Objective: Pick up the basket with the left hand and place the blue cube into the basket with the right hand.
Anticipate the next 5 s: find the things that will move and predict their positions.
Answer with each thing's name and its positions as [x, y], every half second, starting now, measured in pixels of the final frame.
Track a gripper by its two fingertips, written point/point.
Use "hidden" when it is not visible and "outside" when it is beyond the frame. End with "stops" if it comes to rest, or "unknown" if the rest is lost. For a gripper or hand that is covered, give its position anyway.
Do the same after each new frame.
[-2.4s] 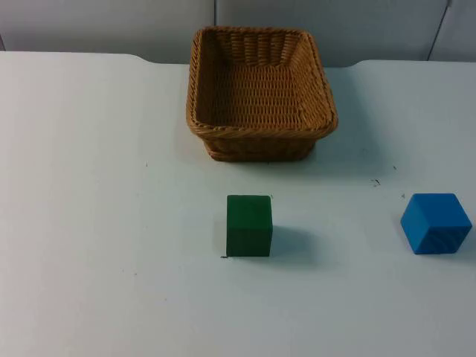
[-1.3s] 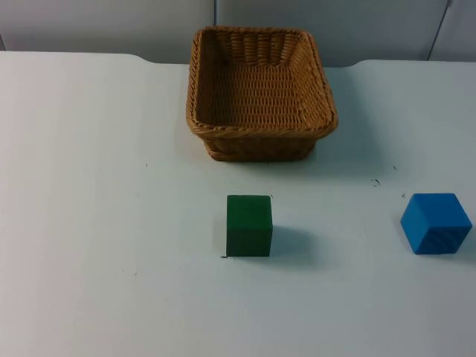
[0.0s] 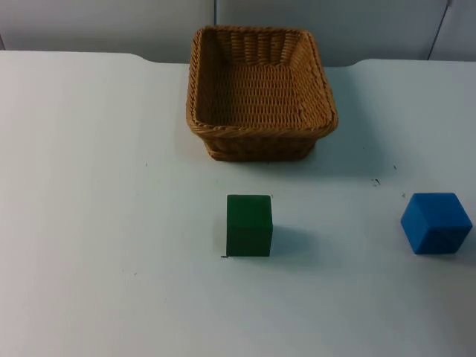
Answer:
brown wicker basket: [261, 94] [261, 94] [261, 94] [261, 94] [255, 81] [248, 67] [242, 54] [210, 49] [145, 63] [114, 76] [116, 78]
left gripper: outside outside [118, 51]/[176, 34] [178, 96]/[228, 72] [179, 85]/[216, 68] [180, 75]/[205, 64] [181, 64]/[194, 60] [142, 59]/[156, 54] [70, 69]/[86, 63] [35, 78]/[52, 72] [38, 79]/[54, 73]
right gripper: outside outside outside outside outside outside outside outside outside [467, 119]/[475, 122] [439, 143]/[475, 146]

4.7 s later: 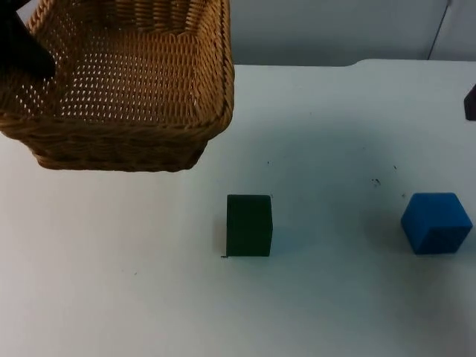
blue cube: [436, 223] [436, 223] [436, 223] [435, 223] [433, 218] [449, 165] [472, 70] hidden hidden [157, 22] [156, 61]
right gripper: [467, 119]/[475, 122] [421, 158]/[475, 161] [405, 203]/[475, 206] [396, 219]/[468, 221] [408, 212]/[464, 213] [429, 158]/[474, 160] [468, 59]/[475, 61] outside outside [134, 21]/[186, 9] [133, 62]/[182, 44]

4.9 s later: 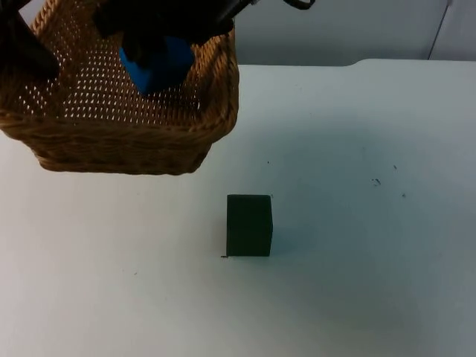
brown wicker basket: [120, 81] [118, 82] [119, 81] [115, 108] [111, 128] [107, 143] [103, 158] [101, 161] stops
blue cube: [156, 60] [153, 62] [147, 56] [142, 89] [138, 110] [132, 124] [127, 138] [125, 141] stops
left gripper: [41, 80]/[57, 74] [40, 81]/[57, 75] [41, 80]/[57, 74] [40, 108]/[56, 103] [39, 131]/[54, 126] [37, 151]/[52, 147] [35, 171]/[49, 168] [27, 167]/[56, 163] [18, 155]/[65, 153] [6, 120]/[64, 117] outside
right gripper: [134, 62]/[181, 44] [129, 63]/[182, 45] [119, 22]/[192, 1] outside outside outside outside outside outside outside outside

